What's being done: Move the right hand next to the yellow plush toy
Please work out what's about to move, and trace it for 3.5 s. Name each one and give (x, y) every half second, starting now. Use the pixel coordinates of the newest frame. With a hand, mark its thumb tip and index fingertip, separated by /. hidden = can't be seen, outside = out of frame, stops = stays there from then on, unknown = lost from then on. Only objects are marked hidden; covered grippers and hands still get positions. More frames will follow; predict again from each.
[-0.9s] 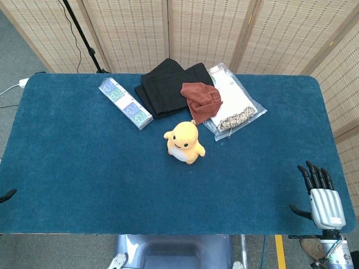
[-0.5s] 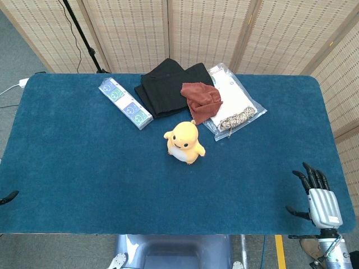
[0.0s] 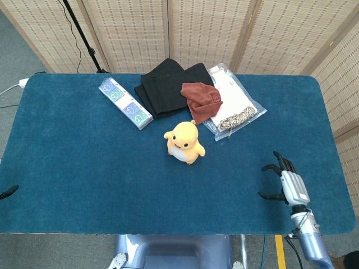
left robot hand: (18, 186)/(0, 153) (18, 188)/(0, 155) (15, 188)/(0, 154) (12, 187)/(0, 153) (8, 186)/(0, 152) stops
right robot hand: (259, 193)/(262, 170) (231, 174)/(233, 159) (217, 166)/(220, 151) (206, 165)/(211, 147) (198, 164)/(204, 147) (195, 160)/(201, 148) (199, 155)/(203, 149) (199, 156)/(203, 150)

